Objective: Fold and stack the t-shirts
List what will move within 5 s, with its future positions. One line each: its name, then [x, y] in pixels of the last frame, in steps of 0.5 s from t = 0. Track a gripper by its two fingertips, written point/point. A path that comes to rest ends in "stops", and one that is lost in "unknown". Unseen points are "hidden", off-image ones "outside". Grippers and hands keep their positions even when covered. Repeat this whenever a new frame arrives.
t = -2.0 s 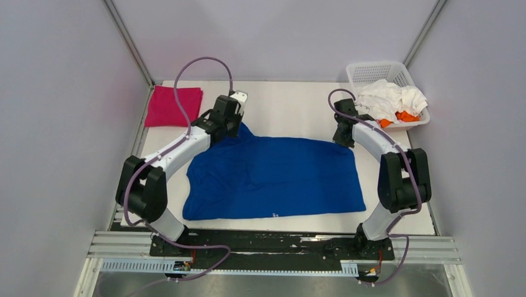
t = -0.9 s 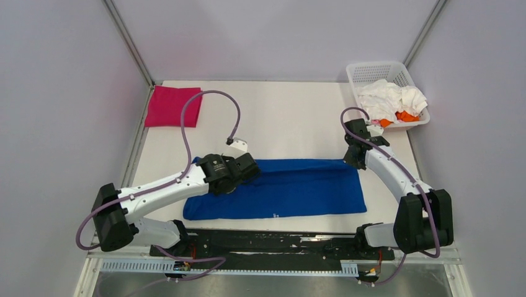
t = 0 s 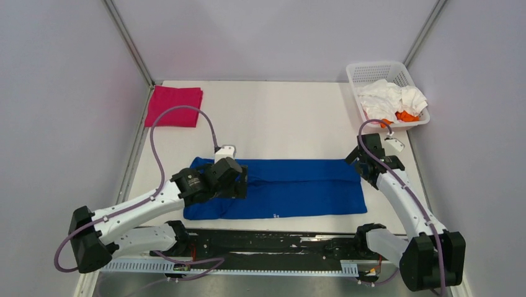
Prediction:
blue printed t-shirt: [275, 189] [275, 189] [276, 191] [277, 191] [277, 191] [284, 175] [274, 150] [269, 145] stops
robot's left gripper: [221, 187]/[245, 189] [231, 185]/[252, 185] [242, 200]/[262, 202] [262, 206]/[281, 210] [230, 176]/[249, 171] [240, 157]/[253, 143] [264, 99]/[273, 87] [270, 90]/[278, 79] [259, 81]/[278, 74] [233, 201]/[255, 200] [239, 209]/[251, 208]
robot's right gripper: [353, 163]/[374, 180] [348, 155]/[369, 171] [347, 155]/[368, 171] [346, 155]/[367, 170] [328, 155]/[349, 165] [316, 162]/[336, 171] [277, 180]/[296, 178] [263, 183]/[280, 176] [287, 166]/[308, 166] [291, 190]/[309, 191] [294, 199]/[303, 200]

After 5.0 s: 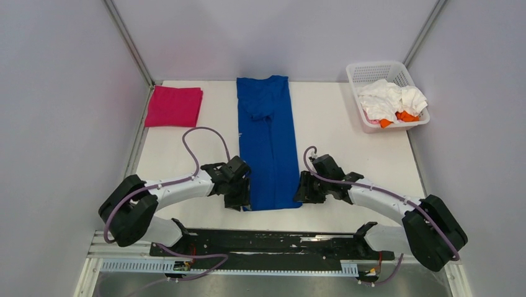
blue printed t-shirt: [269, 144] [269, 144] [270, 144] [269, 130] [268, 127] [268, 125] [268, 125] [268, 125] [268, 125] [268, 125] [269, 146]
robot's left gripper: [240, 209]/[251, 208] [248, 210]/[248, 210] [251, 199]/[251, 199] [249, 154]/[249, 154] [245, 135]/[245, 135] [245, 135]/[246, 135] [235, 126]/[253, 120] [232, 148]/[250, 142] [236, 168]/[247, 163] [248, 162]/[248, 162] [244, 184]/[244, 184]
robot's right gripper: [294, 200]/[302, 201] [296, 206]/[296, 206] [296, 193]/[296, 193] [291, 150]/[292, 150] [289, 132]/[289, 132] [291, 128]/[291, 128] [286, 116]/[304, 122] [287, 146]/[305, 151] [291, 161]/[302, 164] [295, 163]/[297, 163] [295, 183]/[295, 183]

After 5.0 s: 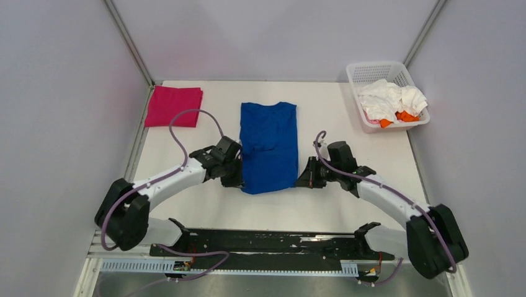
blue printed t-shirt: [269, 148] [269, 156] [269, 151] [269, 146] [269, 145] [268, 143] [268, 142] [267, 141] [267, 144] [267, 145] [250, 134]
robot's left gripper: [244, 186]/[244, 186] [245, 171]/[245, 171] [241, 135]/[241, 135] [244, 122]/[244, 122] [246, 124]/[246, 124] [236, 123]/[254, 117] [250, 122]/[267, 115] [247, 124]/[263, 117] [232, 133]/[251, 127] [235, 149]/[250, 145] [243, 136]/[243, 136]
robot's right gripper: [294, 184]/[294, 184] [299, 169]/[299, 169] [305, 137]/[305, 137] [305, 124]/[305, 125] [303, 125]/[303, 125] [296, 116]/[312, 122] [281, 119]/[295, 125] [281, 119]/[296, 125] [295, 126]/[312, 132] [311, 142]/[331, 148] [319, 144]/[341, 151]

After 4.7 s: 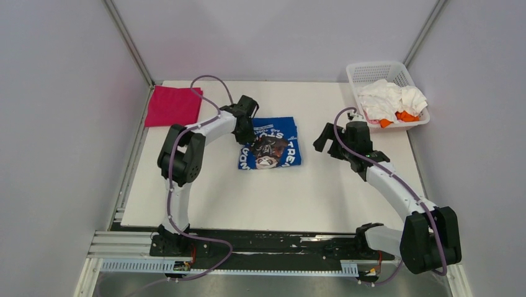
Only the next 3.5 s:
blue printed t-shirt: [269, 144] [233, 126] [202, 105] [181, 92] [174, 97] stops
robot's left gripper: [249, 145]/[251, 144] [219, 122]/[219, 122] [185, 93]/[185, 93] [171, 72]/[171, 72] [164, 81]/[164, 81] [144, 90]/[164, 92] [161, 94]/[182, 87] [226, 158]/[247, 156]
robot's right gripper: [315, 143]/[336, 150] [323, 143]/[345, 150] [325, 144]/[348, 151] [326, 148]/[348, 155] [327, 147]/[350, 154] [329, 147]/[352, 155] [332, 146]/[354, 156] [329, 161]/[349, 171]

